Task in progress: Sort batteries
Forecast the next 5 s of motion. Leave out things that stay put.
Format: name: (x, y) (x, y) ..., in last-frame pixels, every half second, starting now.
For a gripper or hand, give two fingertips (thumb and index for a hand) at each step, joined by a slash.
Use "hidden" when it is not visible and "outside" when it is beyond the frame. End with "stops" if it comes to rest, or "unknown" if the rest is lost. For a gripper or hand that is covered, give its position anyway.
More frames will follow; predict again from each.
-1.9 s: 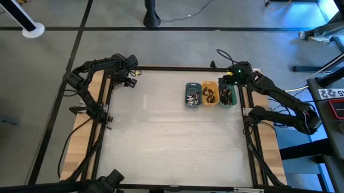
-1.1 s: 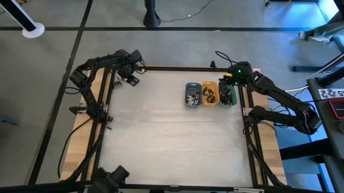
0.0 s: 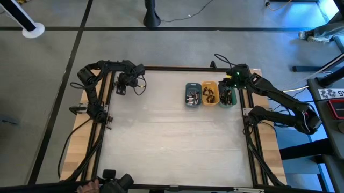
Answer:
dark battery with copper end: (117, 84) (117, 84) (118, 82) (121, 82) hidden (185, 85) hidden hidden hidden hidden (197, 96)
robot's left gripper: (119, 82)/(118, 87) (120, 85)/(119, 88) (122, 87)/(122, 88) (129, 91)/(129, 91) (153, 93)/(153, 94) (180, 93)/(180, 93) (197, 87)/(197, 87) (208, 89)/(209, 90) (208, 91)/(208, 92) (208, 91)/(210, 93) (205, 79)/(206, 83)
robot's right gripper: (219, 82)/(224, 80) (218, 83)/(223, 80) (218, 83)/(222, 81) (217, 81)/(221, 79) (215, 80)/(219, 78) (207, 85)/(208, 81) (211, 86)/(214, 83) (218, 84)/(222, 81) (223, 80)/(228, 77) stops

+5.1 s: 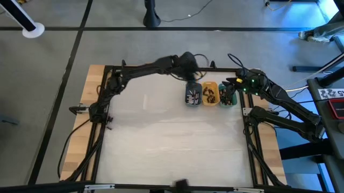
hand on the left: outside (124, 191)/(120, 182) (106, 190)/(102, 183) outside outside outside outside outside (100, 189)/(98, 179) (101, 188)/(99, 177) (104, 188)/(101, 179)
robot's left gripper: (197, 76)/(198, 81) (145, 69)/(147, 74) (124, 79)/(126, 83) (117, 80)/(120, 84) (118, 81)/(122, 84) (121, 80)/(125, 81) (122, 79)/(126, 80) (125, 78)/(127, 81) (119, 81)/(118, 84) (120, 79)/(119, 82) (119, 82)/(118, 85)
robot's right gripper: (223, 82)/(227, 79) (222, 82)/(226, 79) (222, 83)/(226, 80) (220, 79)/(224, 76) (216, 82)/(220, 79) (216, 83)/(220, 79) (217, 86)/(221, 82) stops

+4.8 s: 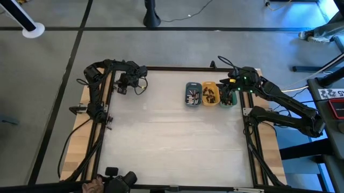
hand on the left: (103, 188)/(99, 177) (107, 190)/(104, 181) (112, 192)/(109, 185) outside outside outside outside outside outside outside outside
robot's left gripper: (120, 82)/(119, 85) (120, 85)/(119, 86) (127, 88)/(127, 89) (148, 96)/(148, 97) (167, 90)/(166, 91) (192, 85)/(192, 87) (196, 88)/(195, 89) stops
robot's right gripper: (216, 85)/(220, 81) (216, 85)/(219, 82) (216, 85)/(220, 82) (216, 85)/(220, 82) (216, 85)/(219, 81) (210, 91)/(210, 87) (200, 94)/(199, 88) (197, 95)/(196, 86) (196, 95)/(195, 87) (194, 94)/(194, 89) (194, 93)/(194, 91)

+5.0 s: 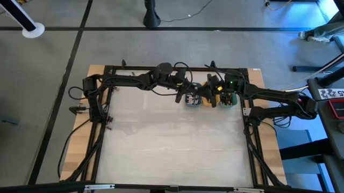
dark cylindrical battery: (198, 90) (198, 89) hidden hidden hidden hidden hidden (228, 94) stops
hand on the left: outside outside outside outside outside outside outside outside (110, 191)/(105, 183) (105, 189)/(98, 182) (103, 190)/(97, 182)
robot's left gripper: (197, 89)/(197, 90) (196, 86)/(197, 90) (186, 78)/(188, 84) (177, 84)/(179, 90) (171, 89)/(172, 95) (167, 88)/(169, 94) (152, 83)/(156, 88) (137, 80)/(140, 85) (125, 82)/(125, 88) (118, 83)/(118, 88) (114, 83)/(114, 89)
robot's right gripper: (194, 93)/(194, 91) (195, 92)/(195, 90) (210, 84)/(211, 83) (225, 88)/(226, 87) (226, 93)/(227, 93) (223, 91)/(229, 88) (223, 84)/(229, 81) (219, 79)/(224, 76) (216, 78)/(221, 75) (218, 81)/(222, 78) (218, 81)/(223, 77)

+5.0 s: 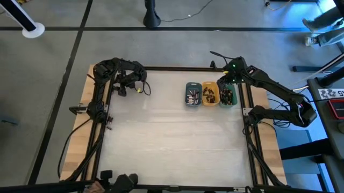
dark cylindrical battery: (116, 88) (116, 88) (116, 87) (117, 87) hidden (177, 87) (190, 91) (192, 96) stops
robot's left gripper: (114, 83)/(114, 89) (119, 85)/(118, 90) (119, 87)/(119, 89) (120, 87)/(120, 88) (140, 89)/(140, 90) (175, 84)/(175, 85) (189, 88)/(189, 89) (192, 93)/(191, 94) (191, 94)/(191, 96) stops
robot's right gripper: (218, 81)/(223, 77) (218, 81)/(223, 79) (218, 82)/(223, 79) (218, 82)/(222, 79) (210, 81)/(213, 78) (201, 87)/(201, 83) (196, 92)/(196, 86) (194, 99)/(194, 93) (192, 101)/(192, 95) stops

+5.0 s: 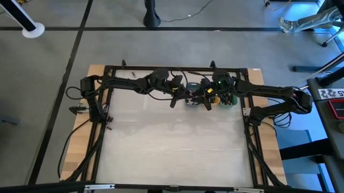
robot's left gripper: (193, 96)/(192, 97) (192, 96)/(192, 98) (192, 96)/(192, 98) (190, 88)/(190, 94) (176, 86)/(178, 92) (173, 87)/(175, 94) stops
robot's right gripper: (191, 100)/(191, 96) (190, 99)/(190, 97) (190, 100)/(190, 98) (193, 98)/(193, 96) (217, 89)/(218, 88) (225, 92)/(227, 91) (227, 94)/(229, 93) (226, 96)/(227, 95) (226, 96)/(227, 95) (224, 93)/(228, 91) (221, 91)/(226, 89)

